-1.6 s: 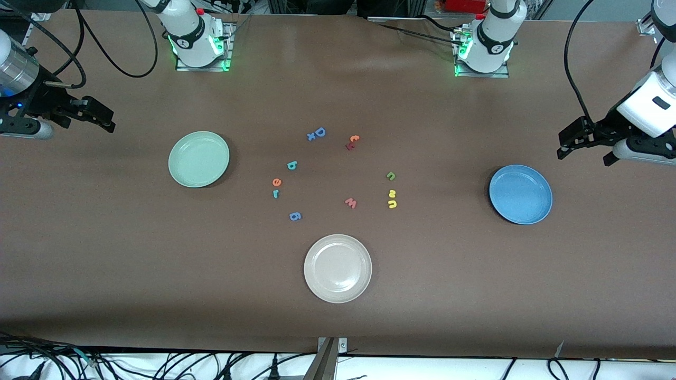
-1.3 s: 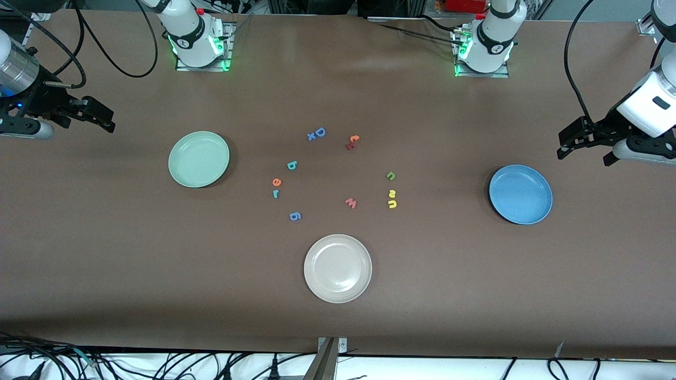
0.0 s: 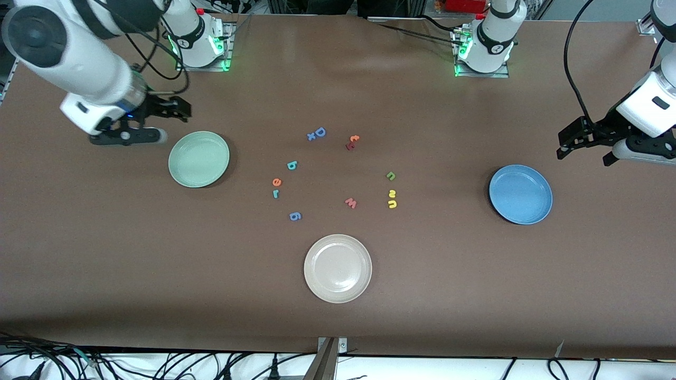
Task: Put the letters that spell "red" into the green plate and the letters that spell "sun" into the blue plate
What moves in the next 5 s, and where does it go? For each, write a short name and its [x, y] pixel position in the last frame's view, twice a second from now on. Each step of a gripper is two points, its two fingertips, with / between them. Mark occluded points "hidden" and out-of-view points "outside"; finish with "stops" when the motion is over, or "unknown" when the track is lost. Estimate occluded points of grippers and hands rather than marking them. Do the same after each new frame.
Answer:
robot's left gripper: [559, 155]/[601, 161] [560, 155]/[601, 161] [544, 155]/[583, 160] [489, 157]/[524, 160] [437, 164]/[469, 165] [404, 165]/[433, 168] [389, 163]/[416, 170] [381, 163]/[404, 174] [380, 162]/[400, 173] [385, 167]/[402, 177] [386, 170]/[402, 179]
robot's right gripper: [146, 121]/[184, 120] [204, 144]/[239, 147] [245, 165]/[275, 171] [261, 181]/[285, 188] [265, 182]/[283, 187] [268, 180]/[285, 186] [272, 182]/[282, 186] [273, 183]/[280, 186] [269, 179]/[277, 183] [258, 180]/[266, 183] [222, 174]/[231, 176]

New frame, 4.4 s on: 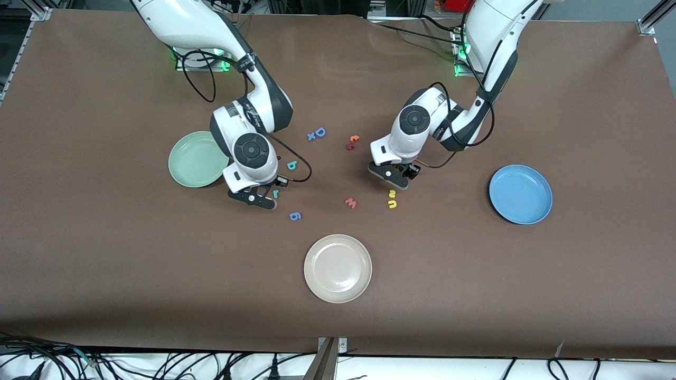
robot's left gripper: [384, 166]/[402, 176] [386, 169]/[402, 179] [387, 172]/[396, 178] [388, 173]/[395, 177] [409, 186]/[415, 190] [456, 191]/[463, 195] [491, 184]/[498, 188] [503, 181]/[510, 184] [502, 181]/[519, 188] [493, 185]/[520, 197] [446, 180]/[474, 189]
robot's right gripper: [262, 180]/[270, 182] [227, 176]/[236, 177] [200, 167]/[209, 168] [195, 161]/[204, 161] [195, 161]/[206, 161] [189, 159]/[217, 161] [235, 153]/[261, 160] [273, 157]/[293, 166] [282, 162]/[297, 170] [284, 163]/[295, 169] [287, 165]/[294, 169]

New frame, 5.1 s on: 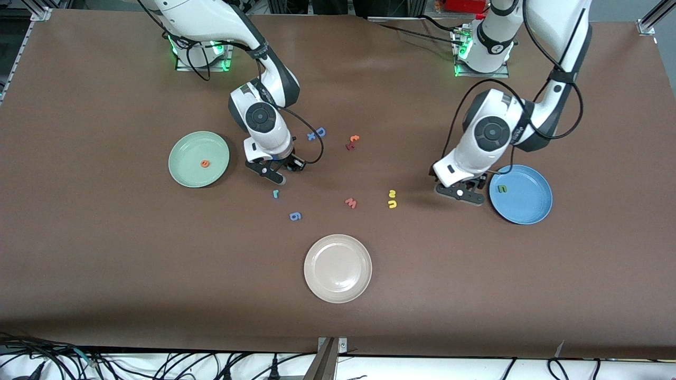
robot's left gripper: [437, 178]/[466, 186] [402, 180]/[429, 185] [386, 180]/[412, 183] [377, 180]/[403, 181] [384, 188]/[410, 188] [381, 187]/[407, 188] [382, 188]/[405, 189] [384, 191]/[402, 192] [388, 192]/[396, 192] [411, 205]/[417, 206] [460, 209]/[467, 212]
robot's right gripper: [286, 165]/[294, 169] [262, 167]/[270, 170] [214, 163]/[223, 165] [198, 149]/[207, 149] [191, 147]/[212, 149] [205, 158]/[234, 158] [252, 175]/[272, 172] [265, 194]/[281, 194] [272, 195]/[278, 195] [270, 194]/[275, 195] [213, 193]/[218, 192]

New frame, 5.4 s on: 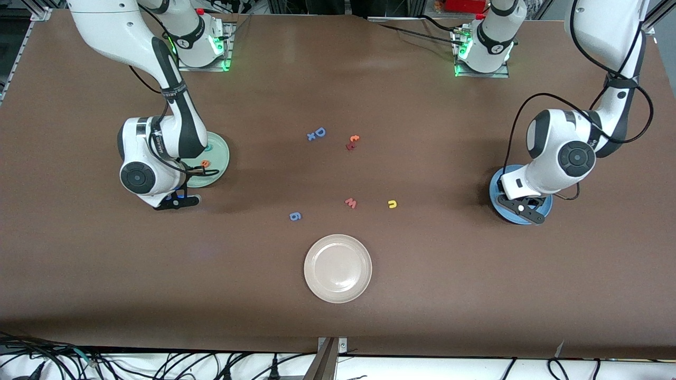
robot's left gripper: [504, 196]/[510, 199] [524, 189]/[530, 193] [521, 187]/[535, 196] [464, 191]/[490, 205] [406, 196]/[434, 196] [382, 206]/[408, 199] [382, 205]/[406, 198] [384, 206]/[404, 201] [389, 206]/[396, 204] [404, 212]/[412, 212] [466, 221]/[474, 224]
robot's right gripper: [188, 173]/[193, 172] [184, 162]/[192, 161] [163, 164]/[192, 161] [138, 165]/[173, 161] [120, 165]/[159, 159] [109, 166]/[150, 161] [98, 167]/[139, 163] [80, 169]/[119, 168] [73, 152]/[111, 150] [65, 137]/[103, 141] [56, 135]/[98, 139]

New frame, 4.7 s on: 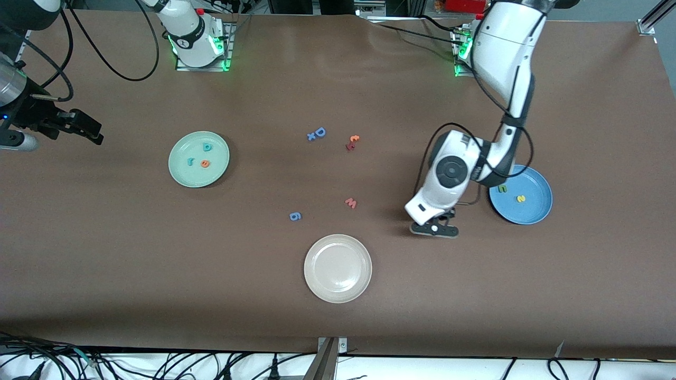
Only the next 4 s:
robot's left gripper: [419, 217]/[427, 218] [484, 217]/[492, 221] [506, 194]/[513, 199] [513, 182]/[520, 186] [522, 187]/[546, 201] [539, 179]/[575, 195] [537, 167]/[576, 184] [536, 161]/[575, 175] [531, 158]/[570, 167]
robot's right gripper: [60, 137]/[100, 141] [51, 131]/[94, 135] [50, 131]/[91, 135] [51, 131]/[92, 135] [52, 127]/[93, 130] stops

